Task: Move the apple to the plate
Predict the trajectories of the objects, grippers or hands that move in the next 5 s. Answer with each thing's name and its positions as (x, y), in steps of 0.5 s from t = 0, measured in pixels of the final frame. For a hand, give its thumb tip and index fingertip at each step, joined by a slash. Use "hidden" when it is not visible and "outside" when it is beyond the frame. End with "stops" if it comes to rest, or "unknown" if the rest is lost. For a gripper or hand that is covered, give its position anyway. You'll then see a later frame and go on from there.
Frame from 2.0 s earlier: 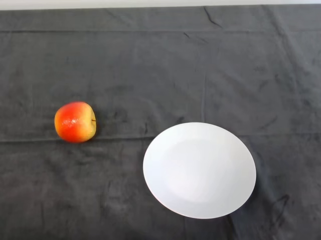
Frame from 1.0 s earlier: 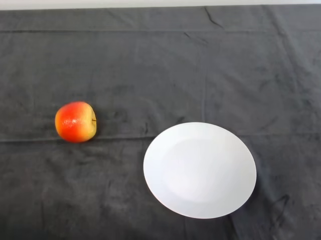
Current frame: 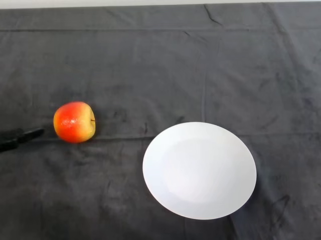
red and yellow apple: (75, 122) (75, 122) (75, 122) (82, 122) (102, 121) (103, 122) (99, 116) (103, 97) (154, 102) (180, 119) (191, 134)
black robot hand: (43, 130)/(0, 61) (79, 136)/(5, 60) (102, 154)/(47, 67) (113, 163)/(76, 74) (112, 146)/(110, 95) (112, 146)/(112, 97) (112, 140)/(107, 90) (110, 121)/(108, 67) (160, 128)/(164, 73) (183, 144)/(195, 92) (191, 159)/(209, 109)

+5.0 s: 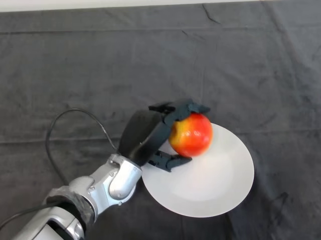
red and yellow apple: (191, 134) (197, 140) (200, 142) (209, 131) (208, 138) (208, 138) (210, 137) stops
black robot hand: (191, 159)/(209, 109) (195, 164)/(218, 116) (198, 167)/(220, 118) (199, 164)/(220, 90) (178, 160)/(200, 83) (154, 149)/(168, 67) (116, 151)/(128, 55) (96, 149)/(78, 50) (42, 139)/(0, 50) outside outside

